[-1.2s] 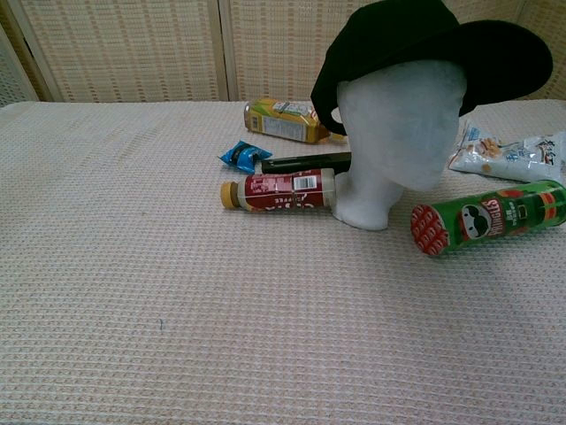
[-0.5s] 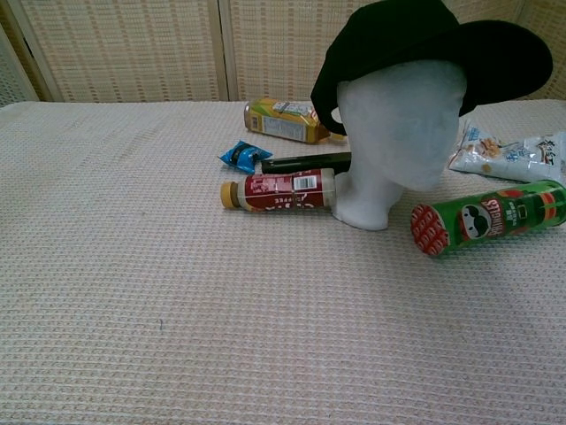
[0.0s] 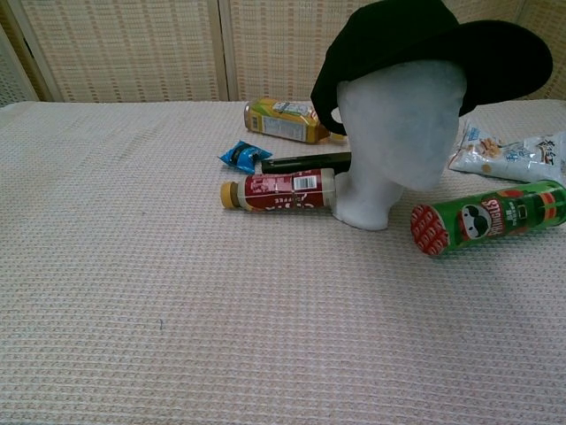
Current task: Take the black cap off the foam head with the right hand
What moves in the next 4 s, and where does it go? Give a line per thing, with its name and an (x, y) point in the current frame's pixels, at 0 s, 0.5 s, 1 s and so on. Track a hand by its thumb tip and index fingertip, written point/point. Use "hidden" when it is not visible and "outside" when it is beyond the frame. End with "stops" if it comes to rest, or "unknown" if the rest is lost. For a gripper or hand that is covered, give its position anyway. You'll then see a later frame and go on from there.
black baseball cap: (429, 57) (429, 57) (429, 51) (435, 33) (451, 11) (516, 50) (515, 102) (504, 137) (504, 146)
black right robot hand: outside outside (481, 73)/(476, 22) (483, 56)/(471, 16) outside outside outside (513, 88)/(507, 67) outside

